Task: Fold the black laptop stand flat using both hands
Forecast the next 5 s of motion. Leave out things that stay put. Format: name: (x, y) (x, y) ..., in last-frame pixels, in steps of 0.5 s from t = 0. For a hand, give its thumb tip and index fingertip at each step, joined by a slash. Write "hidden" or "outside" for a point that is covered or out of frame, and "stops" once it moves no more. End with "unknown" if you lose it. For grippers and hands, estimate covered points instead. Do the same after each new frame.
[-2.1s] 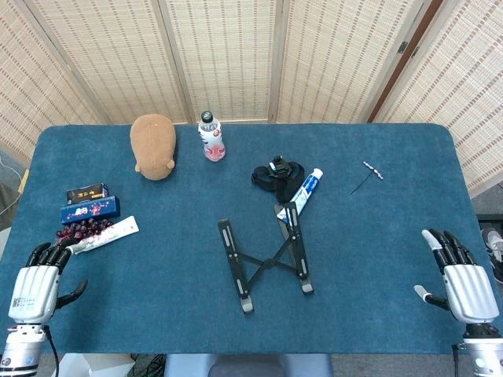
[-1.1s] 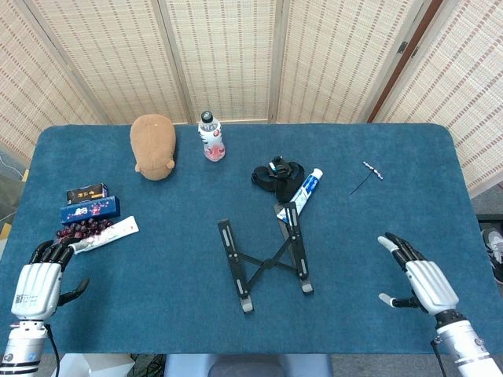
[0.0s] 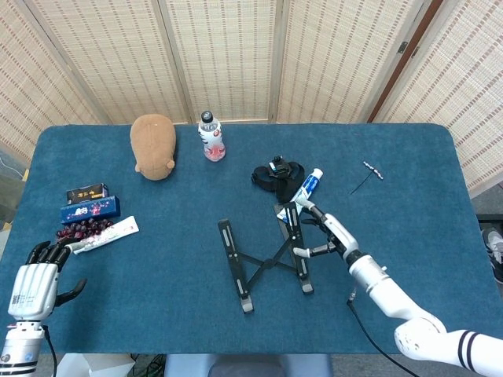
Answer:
black folding laptop stand: (266, 258) (260, 263) (263, 268) stops
left robot hand: (85, 280)/(83, 244) (85, 281)/(83, 245) (92, 281)/(90, 244) (96, 282)/(95, 246) (93, 283)/(91, 246) (94, 283)/(93, 246) (98, 283)/(99, 247) (127, 297)/(137, 264) (169, 303)/(185, 285) (197, 303)/(213, 291) (212, 307)/(229, 297)
right robot hand: (294, 251)/(296, 199) (286, 256)/(284, 202) (313, 299)/(298, 233) (329, 319)/(314, 250) (316, 308)/(300, 244) (312, 309)/(296, 250) (315, 306)/(299, 246) (323, 292)/(312, 225) (329, 290)/(321, 220) (332, 290)/(326, 221) (335, 290)/(331, 222)

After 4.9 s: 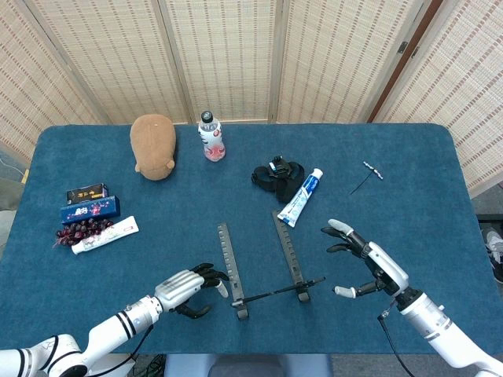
left robot hand: (210, 307)/(227, 297) (220, 308)/(237, 298) (222, 308)/(239, 299) (223, 311)/(240, 301) (217, 304)/(236, 290) (194, 284)/(212, 257) (157, 266)/(168, 224) (136, 260)/(144, 215) (135, 255)/(149, 213) (157, 259)/(177, 220) (166, 261)/(187, 224)
right robot hand: (335, 290)/(330, 221) (337, 291)/(332, 222) (340, 291)/(335, 222) (341, 291)/(337, 222) (343, 290)/(338, 222) (339, 288)/(332, 222) (324, 288)/(310, 226) (298, 265)/(291, 205) (300, 267)/(281, 212) (323, 280)/(290, 240) (328, 279)/(291, 246)

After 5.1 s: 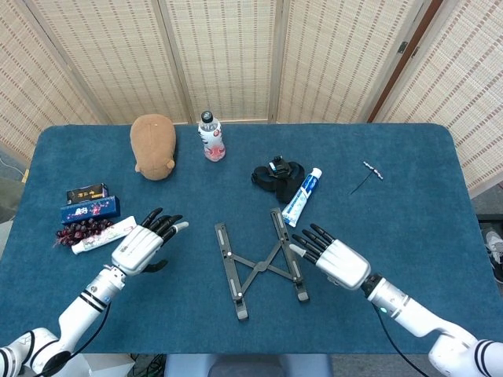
black folding laptop stand: (262, 265) (259, 265) (255, 265) (248, 265) (245, 265) (242, 264) (239, 262) (238, 258) stops
left robot hand: (167, 261)/(188, 224) (168, 259)/(188, 222) (168, 258)/(188, 221) (180, 255)/(201, 220) (194, 252)/(215, 217) (200, 249)/(219, 213) (205, 249)/(224, 212) (209, 252)/(228, 215) (210, 253)/(229, 216) (190, 241)/(205, 202) (169, 237)/(179, 195)
right robot hand: (328, 278)/(290, 246) (310, 279)/(273, 250) (292, 283)/(257, 255) (283, 291)/(246, 262) (278, 292)/(241, 265) (275, 292)/(238, 265) (269, 291)/(233, 265) (260, 290)/(224, 264) (251, 288)/(216, 263) (254, 288)/(215, 264) (261, 287)/(213, 267)

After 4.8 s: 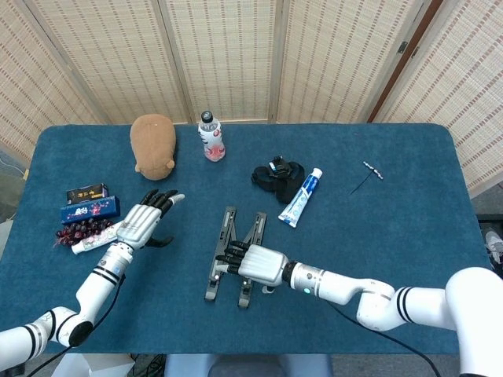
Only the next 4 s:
left robot hand: (173, 238)/(184, 196) (164, 235)/(172, 192) (160, 234)/(167, 191) (157, 234)/(163, 191) (157, 234)/(163, 192) (157, 234)/(163, 191) (154, 233)/(160, 190) (136, 234)/(137, 188) (107, 246)/(102, 200)
right robot hand: (264, 291)/(217, 268) (256, 281)/(207, 265) (255, 281)/(207, 269) (250, 280)/(203, 266) (242, 278)/(201, 263) (237, 275)/(204, 263) (245, 271)/(204, 252) (294, 259)/(262, 220) (373, 259)/(364, 207)

